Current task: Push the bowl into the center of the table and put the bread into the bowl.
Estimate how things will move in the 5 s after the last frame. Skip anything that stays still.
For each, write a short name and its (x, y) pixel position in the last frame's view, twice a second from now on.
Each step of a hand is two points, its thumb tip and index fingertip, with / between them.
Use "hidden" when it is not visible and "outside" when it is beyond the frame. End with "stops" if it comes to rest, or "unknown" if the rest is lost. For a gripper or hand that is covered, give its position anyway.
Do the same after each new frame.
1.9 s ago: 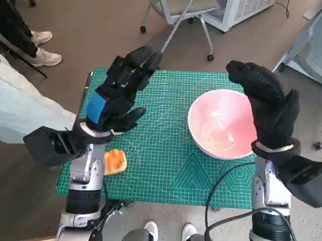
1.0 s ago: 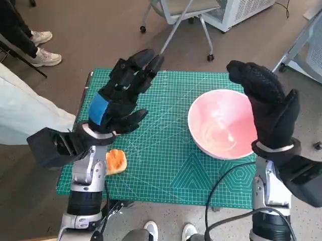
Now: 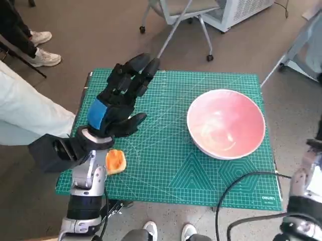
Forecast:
pink bowl: (226, 125) (226, 125) (218, 122) (209, 119) (197, 119) (183, 120) (180, 120) stops
left robot hand: (145, 115)/(148, 55) (148, 116)/(148, 60) (145, 117)/(145, 61) (143, 117)/(142, 63) (139, 118)/(138, 63) (135, 119)/(134, 64) (136, 119)/(135, 65) (138, 118)/(137, 65) (144, 116)/(143, 59) (145, 116)/(147, 57) (142, 119)/(152, 55)
right robot hand: outside (321, 103)/(313, 89) (305, 101)/(289, 89) (288, 99)/(264, 88) (272, 93)/(247, 85) (256, 87)/(231, 80) (260, 69)/(234, 62) (271, 49)/(242, 42) (299, 54)/(241, 39) (301, 70)/(235, 51) (286, 75)/(223, 54)

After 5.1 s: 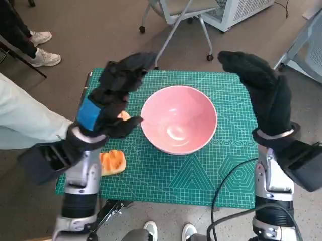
oblong striped bread: (105, 163) (105, 163) (105, 163) (105, 163) (105, 163) (105, 163) (103, 162) (99, 157) (100, 143) (129, 100) (170, 93)
left robot hand: (141, 119)/(153, 55) (102, 123)/(101, 60) (91, 148)/(95, 91) (92, 166)/(105, 123) (105, 171)/(117, 132) (110, 173)/(124, 139) (109, 174)/(125, 147) (105, 171)/(121, 145) (108, 159)/(124, 130) (135, 118)/(156, 83) (172, 110)/(199, 82)
right robot hand: (283, 76)/(221, 54) (276, 77)/(213, 55) (275, 76)/(212, 55) (274, 74)/(213, 54) (271, 74)/(211, 54) (271, 74)/(211, 55) (272, 74)/(211, 55) (273, 73)/(213, 55) (273, 74)/(213, 55) (277, 74)/(215, 54) (281, 76)/(217, 54)

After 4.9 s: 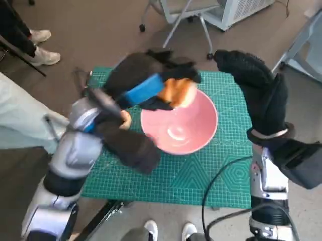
oblong striped bread: (169, 91) (173, 101) (177, 113) (181, 125) stops
left robot hand: (172, 108)/(199, 79) (175, 118)/(200, 94) (171, 124)/(199, 97) (166, 129)/(198, 96) (133, 123)/(163, 80) (110, 122)/(130, 78) (109, 125)/(127, 85) (116, 127)/(134, 90) (120, 134)/(136, 104) (122, 133)/(136, 108) (121, 127)/(134, 112)
right robot hand: (280, 75)/(216, 53) (283, 79)/(221, 57) (282, 79)/(221, 58) (281, 79)/(220, 57) (279, 79)/(218, 58) (278, 79)/(217, 59) (279, 78)/(218, 58) (281, 77)/(218, 58) (284, 78)/(221, 58) stops

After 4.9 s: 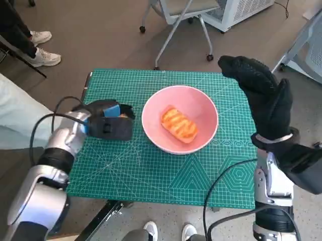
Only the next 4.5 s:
round bread bun: (118, 120) (119, 100) (148, 87) (160, 97) (171, 107) (180, 126) (176, 135) (172, 134) stops
left robot hand: (121, 131)/(134, 116) (118, 111)/(137, 95) (150, 102)/(168, 80) (158, 110)/(184, 85) (167, 118)/(200, 90) (167, 118)/(204, 86) (156, 105)/(185, 58) (145, 89)/(150, 19) (139, 90)/(140, 14) (138, 98)/(147, 23)
right robot hand: (285, 80)/(221, 59) (288, 79)/(222, 58) (287, 79)/(220, 59) (289, 81)/(222, 60) (291, 83)/(224, 62) (292, 84)/(226, 62) (293, 83)/(227, 61) (301, 78)/(230, 55) (307, 70)/(234, 46) (310, 65)/(236, 41)

